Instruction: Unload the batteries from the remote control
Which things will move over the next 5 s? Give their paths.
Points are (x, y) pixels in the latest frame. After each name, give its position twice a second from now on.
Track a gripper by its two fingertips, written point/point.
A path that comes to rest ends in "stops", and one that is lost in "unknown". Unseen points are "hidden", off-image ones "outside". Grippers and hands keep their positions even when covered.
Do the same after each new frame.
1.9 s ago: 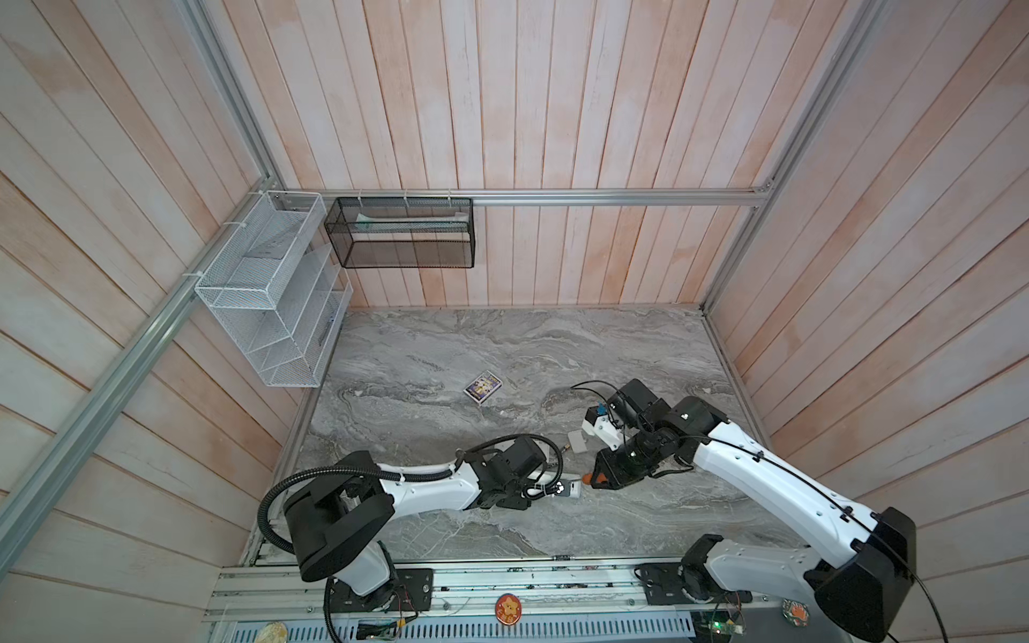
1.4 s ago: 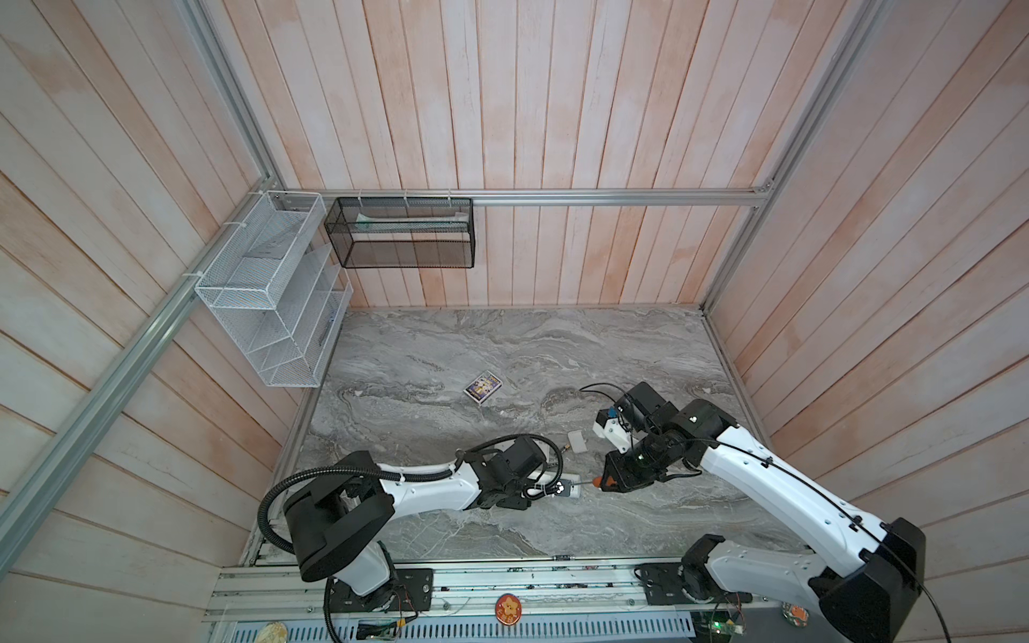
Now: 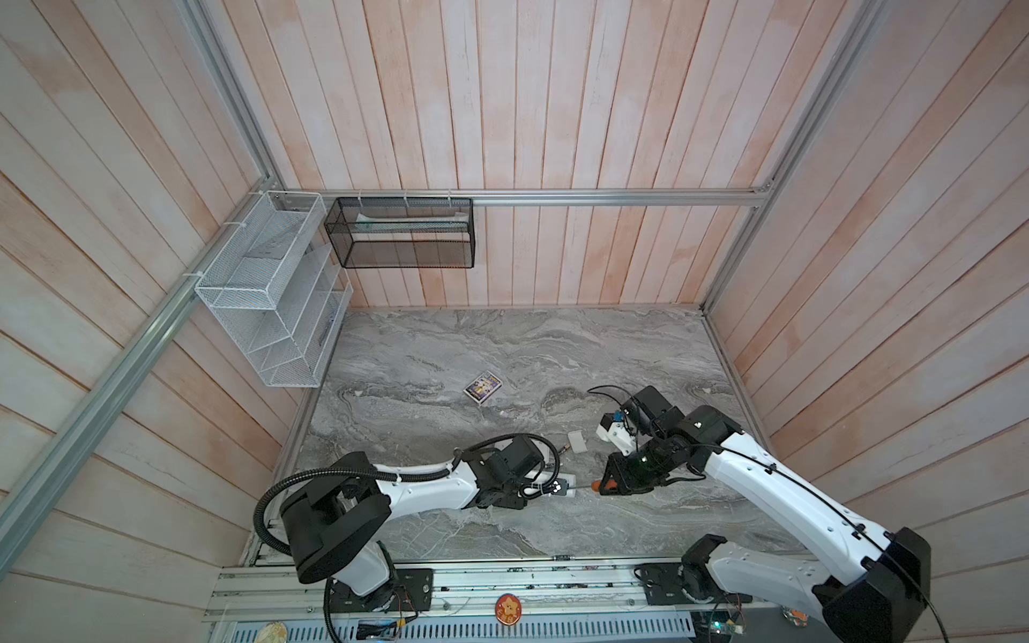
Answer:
orange-handled screwdriver: (600, 485) (598, 484) (593, 478) (593, 469) (593, 451) (592, 433) (593, 412) (602, 381) (606, 360) (599, 360) (582, 366)
small black battery: (556, 487) (556, 489) (559, 503) (567, 536) (566, 551) stops
robot's left gripper: (524, 472)/(522, 493) (524, 472)/(522, 493) (522, 471)/(521, 491) (524, 469)/(522, 491) (524, 469)/(522, 490) (524, 464)/(523, 492) (516, 459)/(515, 502) (509, 418)/(522, 463) (487, 365)/(520, 380) (536, 385)/(549, 379) (561, 366)/(569, 359)
robot's right gripper: (600, 491)/(608, 490) (599, 490)/(608, 489) (593, 483)/(601, 482) (591, 472)/(599, 471) (594, 456)/(602, 456) (592, 441)/(600, 441) (591, 418)/(598, 418) (594, 388)/(602, 388) (609, 365)/(618, 363) (599, 369)/(606, 367) (577, 377)/(583, 374)

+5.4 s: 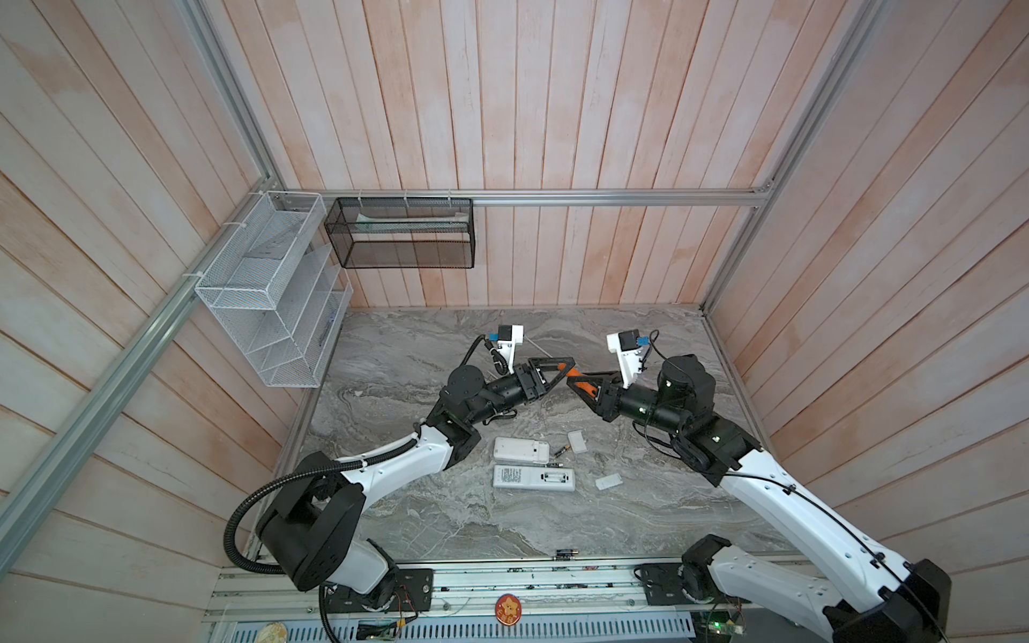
orange-handled screwdriver: (568, 371) (569, 370) (566, 375) (563, 382) (563, 385) (563, 386) (575, 397) (588, 410) (594, 417) stops
robot's left gripper: (567, 367)/(573, 361) (574, 360)/(576, 358) (568, 364)/(571, 362) (568, 372)/(571, 371) (569, 376)/(572, 375) (567, 376)/(572, 375) (523, 370)/(542, 365) (472, 387)/(492, 373) (464, 393)/(483, 377) (466, 395)/(484, 379) (453, 391)/(470, 373)
robot's right gripper: (568, 380)/(574, 377) (567, 377)/(572, 374) (568, 391)/(586, 381) (569, 407)/(577, 401) (568, 406)/(572, 403) (567, 405)/(570, 404) (587, 396)/(594, 397) (594, 425)/(603, 425) (595, 432)/(604, 433) (594, 433)/(606, 434) (596, 411)/(614, 414)

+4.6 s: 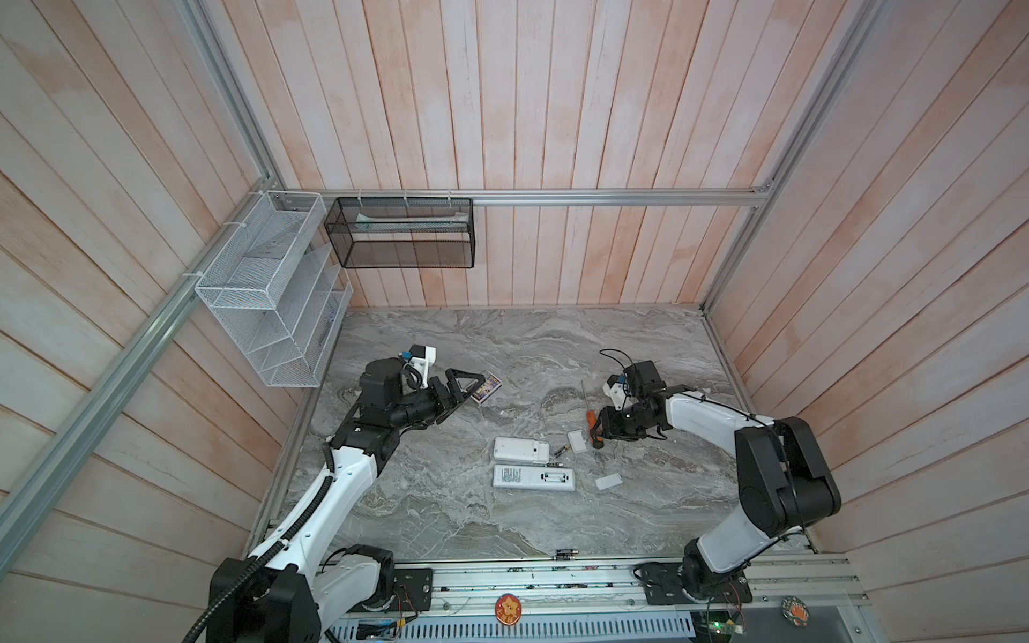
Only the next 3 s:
robot's left gripper: (465, 395)/(483, 379) (445, 386)/(463, 368) (394, 366)/(424, 351) (373, 373)/(412, 364) (366, 380)/(406, 371) (376, 394)/(415, 390) (376, 393)/(415, 390)
robot's right gripper: (592, 432)/(606, 434) (603, 389)/(621, 392) (639, 364)/(672, 362) (640, 375)/(676, 371) (644, 392)/(680, 390) (649, 389)/(686, 388) (650, 389)/(688, 388)

